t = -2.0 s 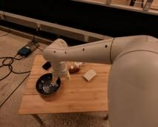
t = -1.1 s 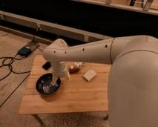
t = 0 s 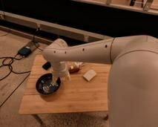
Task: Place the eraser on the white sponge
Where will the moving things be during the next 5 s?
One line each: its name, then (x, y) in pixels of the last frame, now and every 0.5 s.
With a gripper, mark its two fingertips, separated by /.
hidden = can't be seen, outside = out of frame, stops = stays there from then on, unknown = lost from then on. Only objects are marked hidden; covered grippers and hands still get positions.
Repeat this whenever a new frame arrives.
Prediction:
robot's right gripper: (55, 84)/(71, 82) (55, 83)/(71, 82) (55, 83)/(71, 82) (54, 80)/(69, 79) (47, 80)/(61, 77) (41, 82)/(53, 75) (39, 77)/(51, 71) (38, 74)/(50, 68) stops

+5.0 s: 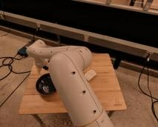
robot's right gripper: (39, 74)/(50, 68) (39, 73)/(49, 67) (40, 72)/(50, 65) (41, 71)/(50, 64) (42, 70)/(50, 63) (42, 70)/(50, 63) (42, 69)/(51, 62) (42, 67)/(52, 62) (41, 66)/(52, 62) (42, 66)/(53, 63) (42, 66)/(53, 64)

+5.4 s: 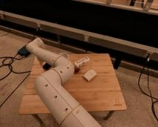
black eraser: (49, 64) (49, 64) (50, 64) (50, 64) (50, 63) (49, 63) (48, 61) (52, 62) (55, 64) (63, 67) (69, 69)
robot's right gripper: (43, 67)/(53, 64) (44, 67)/(55, 64) (44, 66)/(54, 64) (46, 67)/(54, 65) (50, 66)/(51, 66) (48, 65)/(49, 65) (46, 63)/(46, 62) (50, 63)/(51, 63) (54, 66)/(55, 66) (61, 69)/(62, 68) (68, 70)/(69, 70)

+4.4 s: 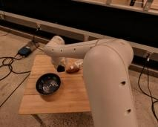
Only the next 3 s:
black eraser: (61, 67) (68, 68) (76, 70) (84, 71) (87, 74) (88, 75) (89, 75)
robot's right gripper: (60, 68)/(61, 68) (67, 70)/(68, 70) (74, 71)/(75, 71) (83, 72)/(84, 72) (85, 75)/(86, 75) (87, 76)/(88, 76) (87, 76)/(88, 76)

